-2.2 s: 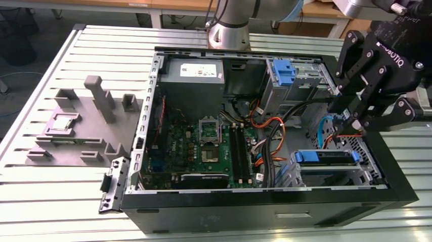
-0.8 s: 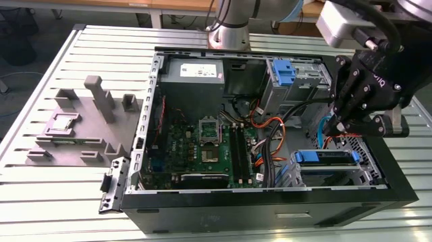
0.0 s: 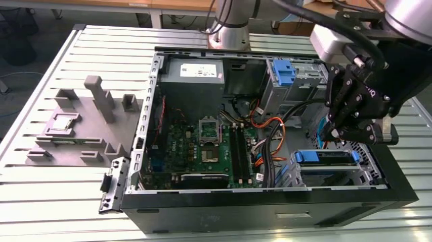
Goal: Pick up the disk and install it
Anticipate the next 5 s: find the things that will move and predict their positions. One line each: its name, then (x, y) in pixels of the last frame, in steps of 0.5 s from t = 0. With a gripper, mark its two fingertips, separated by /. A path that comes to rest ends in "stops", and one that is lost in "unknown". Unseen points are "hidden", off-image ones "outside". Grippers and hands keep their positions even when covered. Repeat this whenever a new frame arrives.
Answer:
gripper: (327, 138)/(327, 138) (325, 141)/(325, 141) (322, 144)/(322, 144) stops

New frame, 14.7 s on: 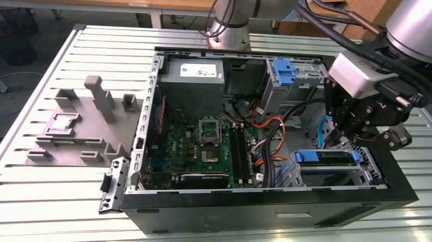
gripper: (335, 142)/(335, 142) (337, 141)/(337, 141) (338, 141)/(338, 141) (342, 140)/(342, 141) (344, 140)/(344, 140) (344, 140)/(345, 140) (345, 140)/(345, 140) (348, 139)/(348, 139) (351, 137)/(352, 137) stops

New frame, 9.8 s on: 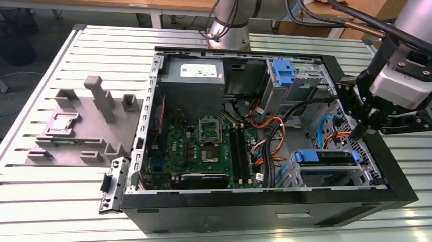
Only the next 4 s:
gripper: (359, 134)/(359, 135) (360, 134)/(360, 135) (360, 135)/(360, 135) (361, 135)/(361, 135) (363, 134)/(363, 134) (365, 133)/(365, 133) stops

